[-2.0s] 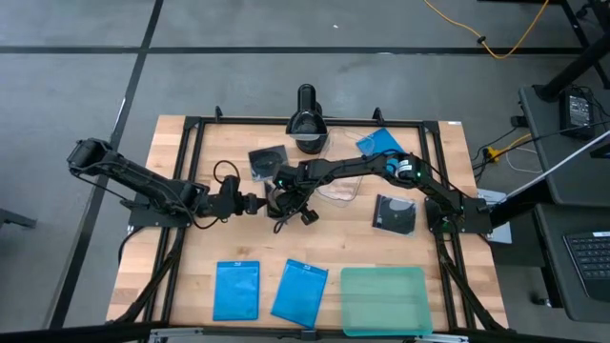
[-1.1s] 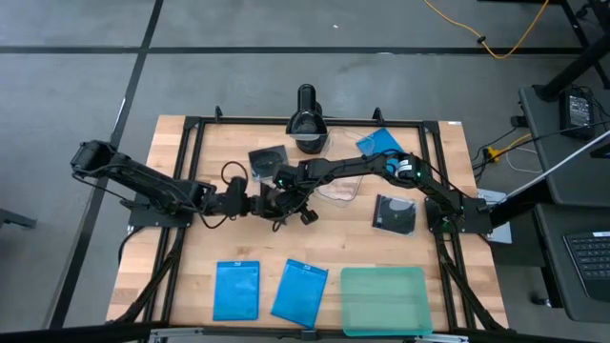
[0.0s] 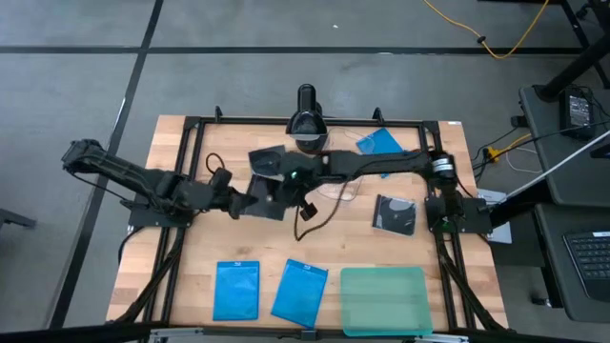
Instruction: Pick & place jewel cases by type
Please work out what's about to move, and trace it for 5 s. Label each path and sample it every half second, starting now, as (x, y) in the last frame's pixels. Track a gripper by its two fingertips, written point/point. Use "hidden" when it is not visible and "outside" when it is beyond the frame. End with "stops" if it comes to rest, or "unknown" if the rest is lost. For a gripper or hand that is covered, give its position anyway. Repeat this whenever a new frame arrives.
black CD jewel case: (266, 197) (266, 179) (266, 162) (274, 161) (280, 169) (282, 186) (281, 188) (283, 184) (287, 199) (303, 190) (324, 172)
robot's left gripper: (258, 200)/(258, 200) (253, 182)/(253, 182) (250, 165)/(251, 166) (258, 165)/(258, 167) (264, 172)/(265, 173) (269, 196)/(269, 196) (266, 187)/(266, 188) (269, 192)/(270, 193) (272, 201)/(272, 202) (294, 190)/(294, 191) (315, 163)/(316, 163)
robot's right gripper: (275, 195)/(275, 195) (326, 151)/(326, 151) (369, 152)/(369, 152) (375, 160)/(375, 159) (375, 160)/(375, 159) (375, 160)/(375, 160) (374, 161)/(374, 160) (374, 161)/(374, 161) (375, 168)/(375, 168) (383, 174)/(383, 174) (390, 178)/(390, 178)

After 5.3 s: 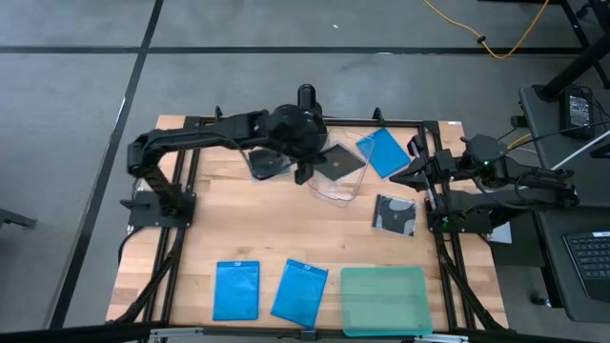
black CD jewel case: (336, 162) (334, 165) (330, 175) (335, 188) (337, 194) (330, 179) (325, 193) (322, 203) (318, 212) (318, 212) (321, 205)
clear plastic container: (340, 166) (341, 166) (341, 167) (336, 178) (332, 187) (332, 187) (332, 189) (327, 196) (322, 202) stops
robot's left gripper: (325, 160)/(325, 161) (325, 164)/(325, 165) (325, 176)/(325, 177) (327, 181)/(327, 182) (332, 193)/(332, 194) (319, 178)/(319, 179) (317, 196)/(317, 197) (315, 204)/(314, 205) (312, 211)/(312, 212) (315, 203)/(314, 207) (326, 177)/(324, 189)

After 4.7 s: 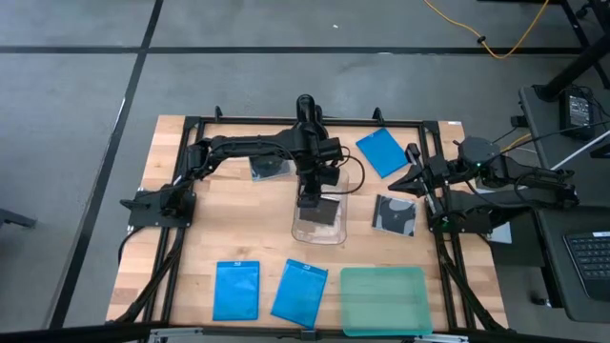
black CD jewel case: (319, 210) (322, 202) (322, 202) (322, 202) (322, 202) (323, 201) (329, 192) (338, 179) stops
black CD jewel case: (269, 163) (269, 163) (269, 163) (269, 163) (269, 163) (269, 163) (269, 163) (269, 163) (269, 163) (269, 163) (270, 177)
clear plastic container: (320, 205) (320, 205) (320, 205) (320, 205) (320, 204) (321, 203) (330, 192) (340, 177) stops
robot's left gripper: (319, 196)/(318, 204) (328, 167)/(328, 179) (304, 166)/(304, 178) (275, 183)/(277, 191) (279, 231)/(280, 235) (290, 246)/(290, 246) (310, 234)/(310, 234) (319, 222)/(319, 222) (278, 191)/(278, 192) (262, 166)/(262, 166) (258, 182)/(258, 182)
robot's right gripper: (389, 188)/(388, 188) (388, 189)/(388, 189) (380, 191)/(380, 190) (362, 192)/(362, 192) (359, 192)/(359, 192) (359, 192)/(359, 192) (361, 196)/(360, 196) (362, 200)/(362, 199) (359, 197)/(359, 197) (350, 198)/(349, 197) (348, 195)/(348, 194)

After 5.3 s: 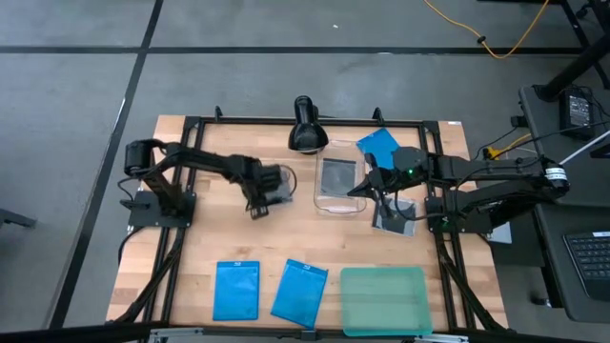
black CD jewel case: (271, 188) (271, 190) (271, 193) (271, 199) (272, 219) (268, 232) stops
robot's left gripper: (259, 203)/(259, 203) (252, 240)/(252, 240) (259, 216)/(259, 216) (268, 202)/(268, 202) (267, 227)/(267, 227) (267, 227)/(267, 227) (257, 220)/(257, 220) (240, 233)/(240, 234) stops
robot's right gripper: (348, 195)/(348, 194) (342, 200)/(342, 200) (334, 215)/(334, 214) (335, 228)/(335, 227) (334, 227)/(334, 227) (330, 230)/(330, 229) (309, 236)/(309, 236) (298, 231)/(298, 231) (321, 222)/(321, 221) (295, 217)/(295, 217) (299, 223)/(299, 223)

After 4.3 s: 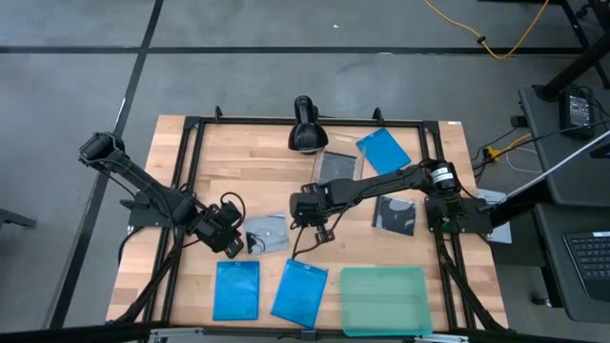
black CD jewel case: (267, 233) (267, 233) (267, 233) (267, 233) (267, 233) (271, 233) (272, 233) (274, 232) (275, 229) (276, 226) (274, 223)
robot's left gripper: (241, 235)/(241, 235) (240, 234)/(241, 235) (242, 238)/(246, 242) (241, 236)/(247, 240) (245, 237)/(253, 240) (254, 239)/(261, 242) (257, 238)/(265, 240) (260, 234)/(266, 237) (265, 229)/(271, 232) (269, 228)/(274, 231) (265, 229)/(266, 230)
robot's right gripper: (308, 218)/(308, 218) (298, 219)/(298, 219) (299, 226)/(299, 226) (297, 230)/(297, 230) stops

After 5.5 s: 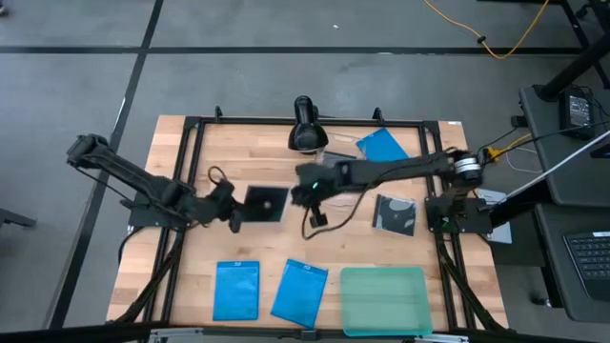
black CD jewel case: (264, 204) (273, 174) (291, 161) (295, 173) (298, 190) (299, 189) (307, 176) (326, 170) (339, 166) (341, 166) (341, 172)
robot's left gripper: (255, 208)/(255, 209) (255, 175)/(255, 176) (280, 171)/(280, 172) (276, 177)/(277, 178) (282, 200)/(282, 201) (279, 190)/(280, 191) (294, 189)/(295, 190) (314, 179)/(315, 179) (329, 173)/(330, 173) (333, 170)/(334, 171) (337, 179)/(337, 180)
robot's right gripper: (292, 203)/(292, 202) (330, 178)/(330, 177) (374, 167)/(374, 166) (382, 163)/(382, 163) (382, 159)/(382, 159) (381, 159)/(381, 159) (385, 161)/(385, 161) (393, 175)/(393, 174) (398, 183)/(398, 183) (400, 189)/(400, 188) (403, 188)/(403, 188)

